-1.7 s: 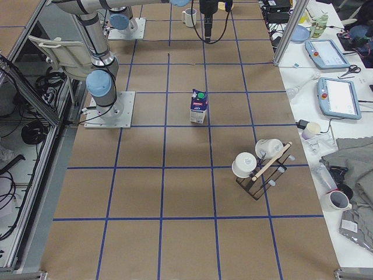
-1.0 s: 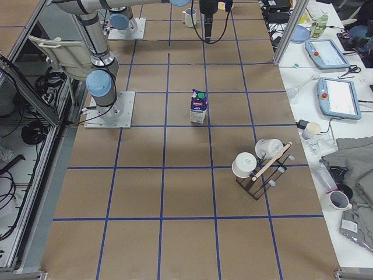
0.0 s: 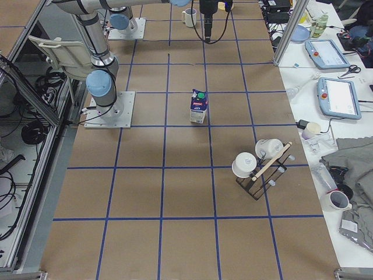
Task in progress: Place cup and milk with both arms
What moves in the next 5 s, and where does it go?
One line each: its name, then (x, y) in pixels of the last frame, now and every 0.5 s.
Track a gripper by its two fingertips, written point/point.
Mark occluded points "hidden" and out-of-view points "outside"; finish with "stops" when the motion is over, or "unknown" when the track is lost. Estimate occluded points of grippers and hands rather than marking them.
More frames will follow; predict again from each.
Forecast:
white mug: (189, 17) (189, 17) (189, 17) (189, 17) (189, 17) (189, 17) (190, 17) (190, 17) (192, 19) (197, 23) (201, 27)
robot's left gripper: outside outside outside outside outside outside/(195, 4) (194, 5)/(193, 11) (192, 11)/(192, 13) (193, 9)/(193, 10) (197, 9)/(198, 10) (203, 18)/(203, 18)

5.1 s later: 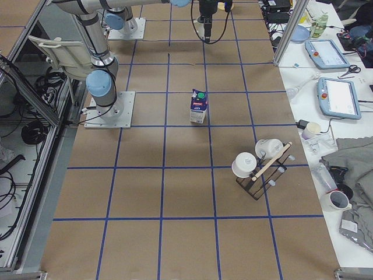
white mug: (202, 28) (212, 34) (220, 41) (221, 49) (221, 56) stops
robot's left gripper: (204, 19)/(204, 20) (211, 28)/(211, 28) (222, 35)/(222, 35) (223, 44)/(223, 45) (222, 49)/(222, 50) (224, 38)/(225, 43) (223, 10)/(223, 17) outside outside stops
robot's right gripper: (208, 31)/(207, 42) (208, 31)/(207, 42) (208, 31)/(207, 42) (208, 31)/(207, 42) (208, 30)/(208, 42) (208, 30)/(208, 42) (208, 30)/(207, 42) (209, 37)/(208, 48) (204, 65)/(201, 76) (198, 85)/(193, 96) (198, 91)/(194, 102)

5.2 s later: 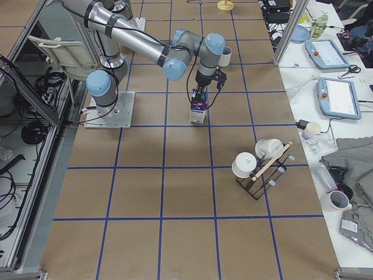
blue and white milk carton: (199, 107) (203, 103) (209, 97) (215, 87) (220, 75) (225, 63) stops
robot's right gripper: (199, 93)/(195, 103) (199, 95)/(197, 101) (204, 88)/(203, 94) (227, 66)/(227, 71) (227, 53)/(228, 58) (226, 50)/(227, 54) (226, 50)/(227, 54) (227, 39)/(230, 50) (219, 28)/(221, 39) (206, 29)/(207, 41) (204, 30)/(205, 41)

